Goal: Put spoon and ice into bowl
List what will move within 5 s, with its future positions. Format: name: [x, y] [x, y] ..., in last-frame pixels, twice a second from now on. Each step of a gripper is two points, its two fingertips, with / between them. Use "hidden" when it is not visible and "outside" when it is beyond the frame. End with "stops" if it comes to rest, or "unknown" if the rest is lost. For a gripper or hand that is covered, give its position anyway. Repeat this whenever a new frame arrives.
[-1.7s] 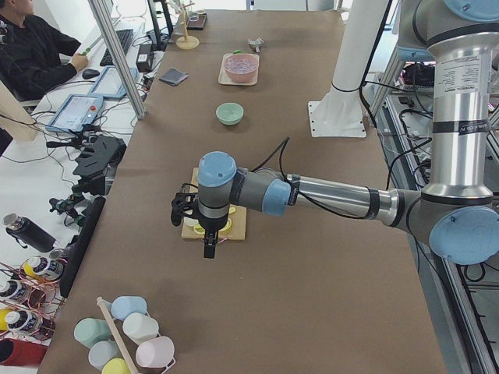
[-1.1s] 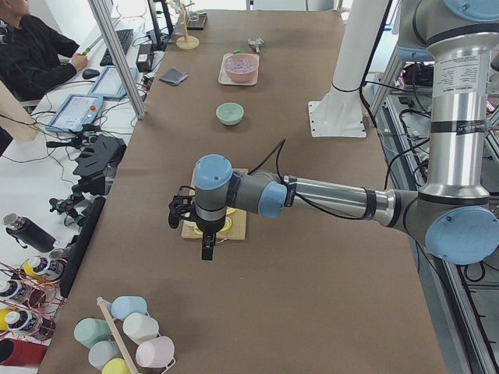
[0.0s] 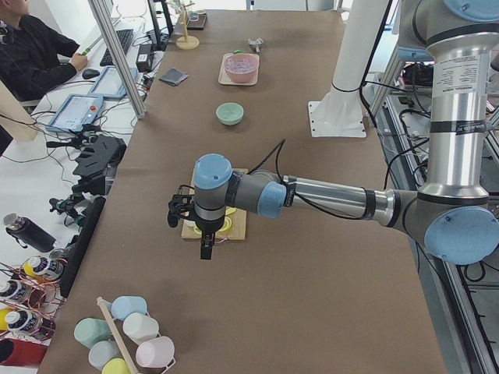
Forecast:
robot's left gripper: [206, 256]/[210, 230] [198, 245]/[204, 219] [189, 218]/[198, 194] [194, 187]/[205, 166] [201, 167]/[210, 151] [207, 171]/[215, 156] [210, 182]/[217, 167] [212, 183]/[217, 172] [214, 181]/[216, 175] stops

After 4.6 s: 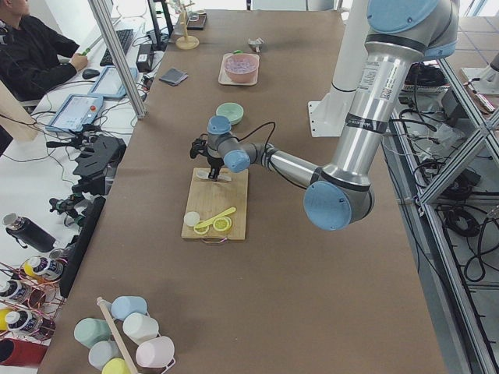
white spoon: [214, 176] [214, 176] [214, 162] [215, 147] [216, 134] [216, 122] [216, 118] [216, 119] stops
robot's left gripper: [214, 181]/[217, 175] [215, 180]/[217, 175] [217, 171]/[218, 169] [218, 146]/[219, 143] [217, 133]/[218, 130] [219, 122]/[221, 120] [219, 121]/[221, 119] [219, 123]/[220, 120] stops
robot's right gripper: [250, 8]/[250, 4] [250, 8]/[250, 4] [250, 8]/[250, 3] [248, 5]/[249, 1] [247, 6]/[248, 2] [240, 17]/[242, 12] [237, 40]/[238, 33] [236, 53]/[237, 45] [234, 59]/[234, 50] [235, 62]/[235, 54] [235, 63]/[236, 56]

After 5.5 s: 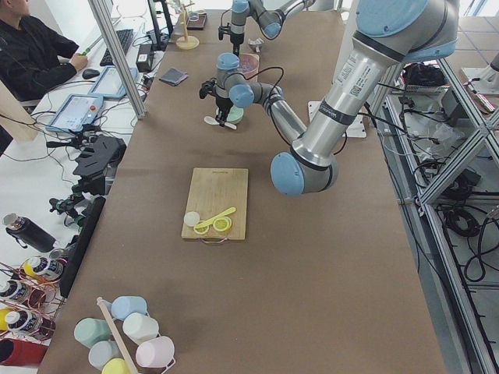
white spoon: [219, 122] [218, 123] [217, 123] [217, 123] [217, 123] [217, 123] [217, 123] [217, 122] [218, 119] [220, 116] [221, 112]
robot's right gripper: [235, 64]/[235, 56] [235, 65]/[235, 59] [235, 65]/[235, 59] [234, 65]/[234, 59] [233, 65]/[233, 59] [233, 65]/[233, 60] [232, 66]/[232, 62] [232, 66]/[232, 62] [232, 65]/[232, 62] [231, 60]/[231, 57] [229, 51]/[229, 49]

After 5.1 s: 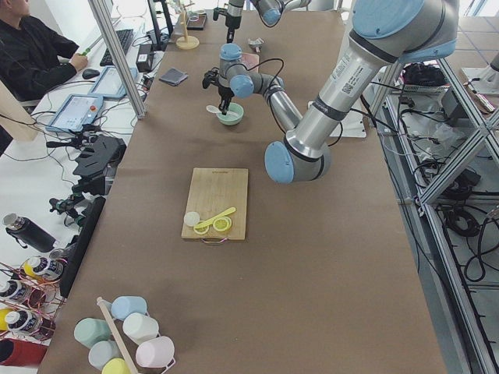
white spoon: [221, 111] [228, 112] [234, 113] stops
robot's left gripper: [224, 115]/[225, 112] [236, 111]/[237, 108] [239, 109]/[240, 106] [232, 112]/[237, 100] [206, 124]/[215, 112] [185, 133]/[196, 120] [179, 139]/[190, 126] [182, 140]/[192, 127] [182, 148]/[193, 135] [167, 190]/[181, 175] [168, 224]/[176, 202]
robot's right gripper: [228, 51]/[228, 49] [226, 51]/[226, 49] [225, 51]/[225, 50] [224, 52]/[225, 50] [218, 61]/[219, 60] [215, 87]/[216, 85] [225, 102]/[226, 100] [228, 99]/[230, 94] [224, 74]/[226, 65] [224, 35]/[222, 26] [234, 12]/[231, 5]

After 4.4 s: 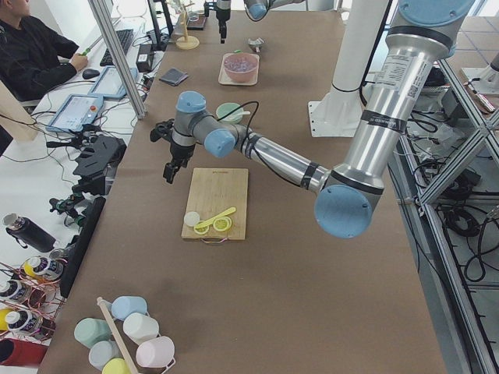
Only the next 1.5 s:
robot's left gripper: [170, 183]/[183, 169] [166, 221]/[176, 200] [182, 237]/[186, 213] [198, 251]/[200, 225]
robot's right gripper: [223, 41]/[221, 31] [232, 13]/[229, 7] [241, 7]/[239, 1] [243, 5]/outside

